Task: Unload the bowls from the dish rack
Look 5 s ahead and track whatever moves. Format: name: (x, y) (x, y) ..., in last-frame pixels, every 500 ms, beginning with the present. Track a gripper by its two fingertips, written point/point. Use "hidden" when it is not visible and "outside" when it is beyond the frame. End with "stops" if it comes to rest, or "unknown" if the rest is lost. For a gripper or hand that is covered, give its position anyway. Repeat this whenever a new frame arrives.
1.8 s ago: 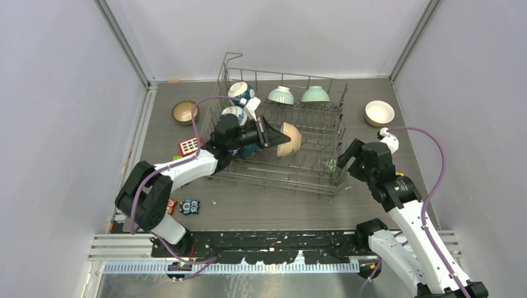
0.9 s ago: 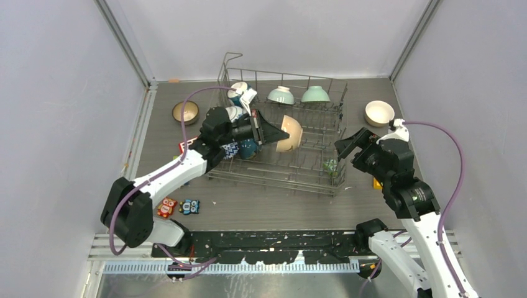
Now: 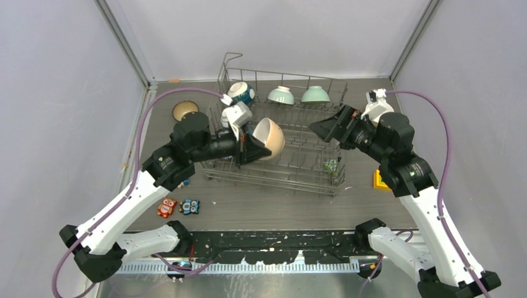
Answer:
cream bowl: (268, 138) (280, 165) (281, 182) (276, 187) (275, 190) (275, 191) (274, 191) (280, 180) (292, 161) (301, 146) (298, 145)
robot's left gripper: (271, 150)/(271, 151) (282, 189)/(282, 190) (276, 201)/(276, 202) (268, 205)/(268, 206) (268, 209)/(267, 210) (266, 210)/(265, 211) (266, 210)/(265, 210) (272, 184)/(264, 215) (263, 157)/(276, 191) (265, 137)/(286, 140) (266, 138)/(284, 135)
robot's right gripper: (311, 126)/(329, 130) (302, 124)/(322, 123) (296, 151)/(317, 145) (283, 174)/(301, 162) (281, 180)/(294, 169) (281, 180)/(291, 172) (283, 182)/(289, 177) (288, 175)/(289, 174) (306, 154)/(308, 153) (320, 142)/(322, 142) (314, 140)/(316, 140)

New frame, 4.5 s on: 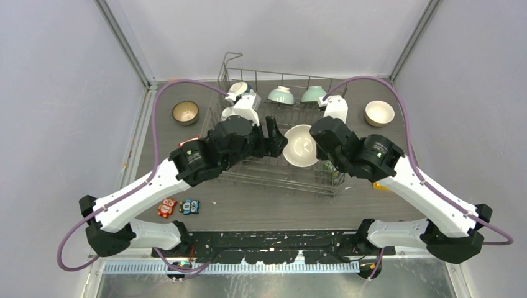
cream bowl: (301, 146) (298, 145) (295, 145) (292, 144) (289, 147) (287, 148) (287, 148) (295, 142) (334, 112) (372, 99) (388, 96)
robot's left gripper: (266, 138)/(287, 140) (266, 139)/(283, 136) (269, 140)/(279, 138) (273, 142)/(275, 142) (269, 147)/(270, 147) (270, 147)/(272, 146) (270, 147)/(271, 147) (264, 147)/(280, 145) (252, 131)/(280, 131) (235, 152)/(260, 157) (232, 157)/(255, 162)
robot's right gripper: (320, 142)/(322, 141) (314, 140)/(316, 140) (309, 141)/(311, 141) (307, 141)/(309, 141) (300, 138)/(313, 137) (297, 142)/(309, 140) (301, 143)/(306, 142) (306, 145)/(307, 145) (336, 125)/(337, 125) (402, 98)/(403, 98) (401, 109)/(402, 110)

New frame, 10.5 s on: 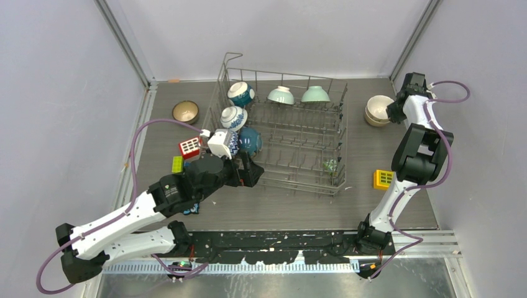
robot's left gripper: (239, 165)/(263, 168) (239, 165)/(262, 168) (235, 160)/(259, 164) (227, 154)/(252, 159) (225, 153)/(251, 160) (224, 152)/(250, 160) (227, 151)/(253, 161) (236, 145)/(262, 156) (242, 126)/(267, 133) (232, 127)/(255, 128) (234, 133)/(254, 132)
robot's right gripper: (390, 118)/(391, 120) (388, 114)/(394, 124) (384, 93)/(393, 108) (349, 66)/(362, 78) (313, 98)/(328, 104) (311, 120)/(329, 125) (324, 125)/(347, 134) (330, 129)/(352, 138) (325, 143)/(347, 150) (320, 148)/(340, 154) (320, 147)/(340, 154)

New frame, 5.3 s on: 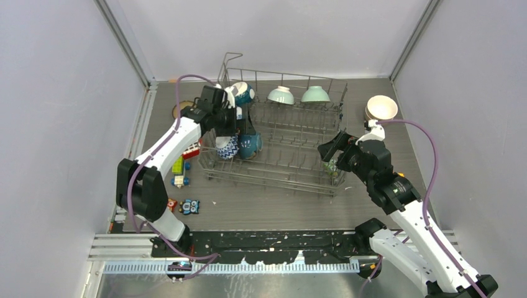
blue bowl with tan interior: (249, 143) (249, 143) (251, 143) (252, 143) (254, 142) (255, 142) (256, 142) (256, 142) (256, 142) (258, 140) (261, 133)
robot's left gripper: (236, 135)/(255, 133) (241, 139)/(257, 137) (244, 140)/(257, 137) (247, 140)/(256, 137) (252, 138)/(256, 137) (255, 137)/(258, 136) (256, 135)/(258, 134) (255, 135)/(258, 134) (255, 135)/(258, 134) (254, 135)/(257, 134) (262, 119)/(262, 119)

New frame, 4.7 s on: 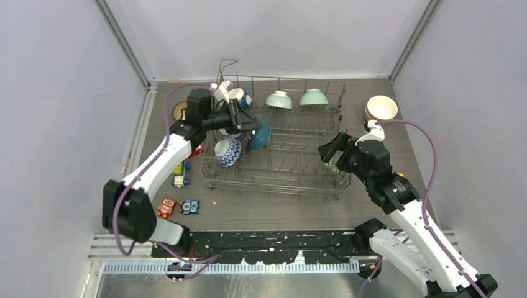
blue bowl with tan interior: (259, 135) (262, 131) (264, 128) (264, 136) (256, 141) (258, 147) (255, 162) (256, 164) stops
robot's left gripper: (258, 127)/(260, 126) (263, 123)/(263, 123) (263, 120)/(263, 120) (266, 132)/(266, 132) (261, 145)/(262, 145) (265, 160)/(265, 161) (260, 182)/(260, 183) (260, 186)/(260, 187) stops
robot's right gripper: (320, 148)/(341, 155) (322, 150)/(343, 157) (319, 148)/(339, 152) (313, 139)/(330, 139) (318, 136)/(336, 136) (312, 127)/(333, 125) (289, 129)/(311, 123) (273, 149)/(291, 139) (265, 153)/(279, 145) (266, 157)/(276, 151) (267, 158)/(272, 155)

